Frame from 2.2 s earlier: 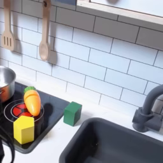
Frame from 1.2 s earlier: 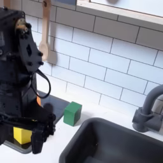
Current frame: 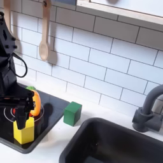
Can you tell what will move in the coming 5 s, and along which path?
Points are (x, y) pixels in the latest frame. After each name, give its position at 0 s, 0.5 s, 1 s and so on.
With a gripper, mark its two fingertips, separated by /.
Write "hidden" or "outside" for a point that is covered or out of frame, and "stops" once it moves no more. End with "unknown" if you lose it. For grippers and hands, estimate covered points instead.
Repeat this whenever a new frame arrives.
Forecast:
yellow pentagonal block: (24, 130) (24, 130) (24, 130) (24, 130) (24, 130) (24, 130) (24, 130) (24, 130) (24, 130) (23, 129) (19, 122)
gripper: outside/(23, 121) (0, 121)/(27, 122) (18, 121)/(43, 123) (24, 113)/(48, 115) (20, 113)/(43, 115) (8, 115)/(33, 118) (8, 119)/(32, 121) (11, 123)/(35, 125) (13, 127)/(36, 129) (16, 128)/(33, 130) (12, 122)/(30, 124)

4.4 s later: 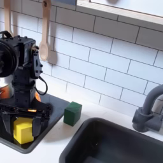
yellow pentagonal block: (23, 130) (20, 124) (17, 117) (15, 115) (15, 116) (13, 117) (12, 118) (13, 119) stops
gripper: (16, 127)/(33, 130) (13, 124)/(31, 126) (9, 116)/(27, 118) (7, 113)/(25, 114) (7, 114)/(24, 115) (3, 114)/(26, 115) outside/(23, 114) (3, 114)/(26, 115) (8, 103)/(31, 104) (25, 103)/(48, 102) (37, 102)/(59, 104)

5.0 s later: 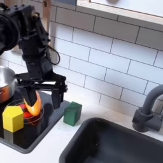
green rectangular block: (73, 114) (73, 114) (73, 114) (73, 114) (73, 114) (73, 114) (72, 114) (71, 114) (65, 116) (52, 120) (45, 125)
gripper: (37, 102)/(59, 104) (48, 98)/(68, 102) (57, 100)/(76, 106) (62, 102)/(81, 107) (62, 103)/(81, 108) (62, 104)/(81, 110) (66, 108)/(77, 111) (67, 109)/(76, 111) (60, 109)/(69, 111) (45, 112)/(54, 115) (35, 120)/(45, 123)

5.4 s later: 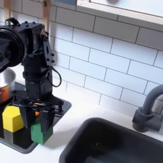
green rectangular block: (42, 130) (43, 130) (44, 131) (44, 132) (45, 136) (46, 137) (46, 137) (46, 137) (46, 138) (49, 140) (50, 141)
gripper: (34, 123)/(45, 126) (36, 123)/(47, 125) (37, 124)/(48, 126) (37, 127)/(47, 129) (31, 125)/(52, 130) (31, 125)/(53, 130) (31, 125)/(53, 131) (30, 126)/(52, 131) (30, 131)/(52, 136) (32, 137)/(54, 142) (31, 137)/(54, 142)

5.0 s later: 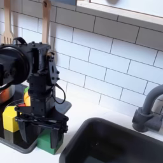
green rectangular block: (50, 141) (50, 141) (50, 141) (50, 139) (51, 130) (52, 121) (49, 106) (45, 92) (33, 84) (20, 78) (7, 71)
gripper: (31, 137)/(54, 142) (31, 137)/(54, 143) (31, 141)/(54, 146) (34, 141)/(51, 145) (35, 140)/(51, 144) (38, 124)/(54, 127) (37, 108)/(52, 109) (34, 90)/(49, 90) (21, 89)/(37, 89) (4, 79)/(20, 79) outside/(10, 71)

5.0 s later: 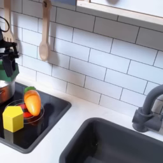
green rectangular block: (7, 71) (2, 71) (0, 72) hidden hidden hidden hidden hidden hidden hidden hidden
gripper: outside/(10, 71) outside/(5, 69) outside outside outside outside outside outside/(3, 56) outside/(11, 76) outside/(16, 91) (8, 101)/(31, 103)

